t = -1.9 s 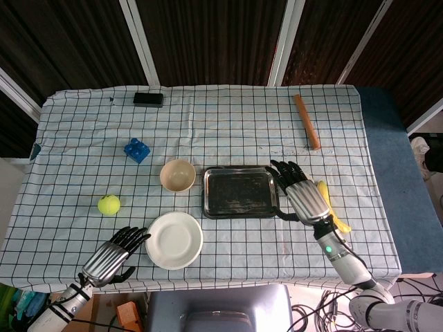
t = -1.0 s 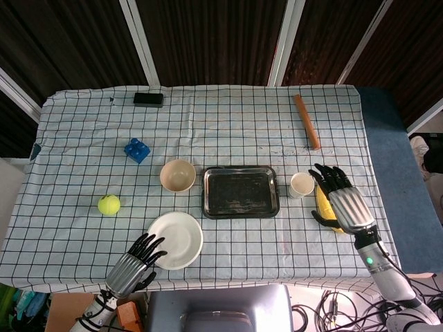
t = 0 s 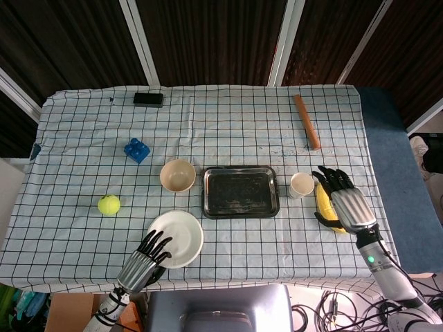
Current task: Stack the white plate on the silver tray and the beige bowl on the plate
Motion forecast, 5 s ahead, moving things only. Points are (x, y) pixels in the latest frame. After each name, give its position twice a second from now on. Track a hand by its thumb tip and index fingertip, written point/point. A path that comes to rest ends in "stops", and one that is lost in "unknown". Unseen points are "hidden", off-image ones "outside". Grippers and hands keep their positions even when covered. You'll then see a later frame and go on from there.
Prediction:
white plate: (175, 239) (176, 234) (178, 232) (169, 228) (177, 201) (199, 198) (214, 201) (217, 201) (221, 198) (226, 196) (226, 196)
left robot hand: (165, 267)/(171, 257) (167, 261)/(169, 257) (165, 255)/(167, 252) (155, 243)/(156, 239) (161, 213)/(161, 209) (183, 207)/(184, 203) (199, 212)/(201, 207) (199, 219)/(205, 199) (177, 227)/(184, 196) (91, 238)/(90, 203) (51, 250)/(39, 216)
right robot hand: (316, 212)/(312, 172) (320, 211)/(319, 170) (325, 210)/(324, 168) (331, 209)/(331, 168) (349, 207)/(355, 166) (362, 206)/(371, 165) (369, 204)/(380, 164) (369, 203)/(380, 164) (361, 206)/(369, 166) (319, 215)/(311, 179) (246, 232)/(230, 220)

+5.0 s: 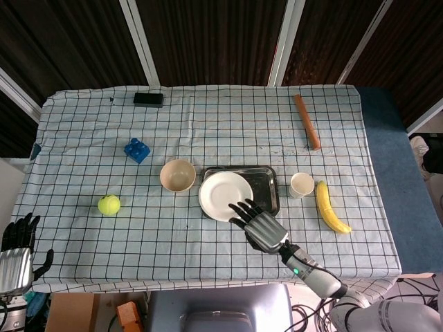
beige bowl: (178, 176) (178, 176) (178, 176) (178, 176) (178, 176) (179, 176) (182, 179) (188, 174) (206, 165) (226, 162) (226, 176)
left robot hand: (51, 250)/(39, 216) (51, 254)/(41, 220) (60, 260)/(55, 225) (55, 259)/(48, 224) (42, 259)/(31, 224) (30, 260)/(16, 225) (27, 261)/(13, 226) (28, 261)/(13, 226) (32, 260)/(18, 226) (36, 260)/(24, 225) (36, 261)/(23, 226)
right robot hand: (246, 232)/(230, 220) (235, 234)/(222, 224) (248, 220)/(239, 210) (251, 210)/(239, 192) (215, 202)/(206, 175) (192, 194)/(186, 179) (191, 195)/(186, 183) (191, 190)/(187, 178) (210, 181)/(206, 170) (231, 179)/(227, 167) (231, 192)/(227, 182)

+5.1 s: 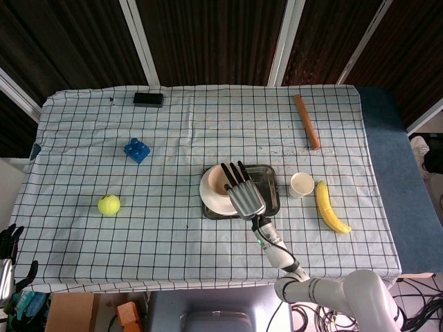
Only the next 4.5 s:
white paper cup: (301, 185) (301, 185) (301, 185) (301, 185) (305, 187) (290, 174) (237, 174) (231, 183) stops
left robot hand: (36, 261)/(23, 227) (37, 262)/(25, 228) (38, 261)/(26, 228) (44, 260)/(34, 225) (42, 260)/(32, 225) (43, 259)/(33, 225) (40, 261)/(29, 226) stops
right robot hand: (230, 196)/(226, 186) (234, 200)/(222, 178) (280, 193)/(269, 165) (313, 200)/(308, 181) (304, 198)/(303, 188) (289, 187)/(291, 182) (236, 186)/(237, 181) (231, 194)/(229, 187) (234, 193)/(230, 182) (240, 192)/(232, 170)

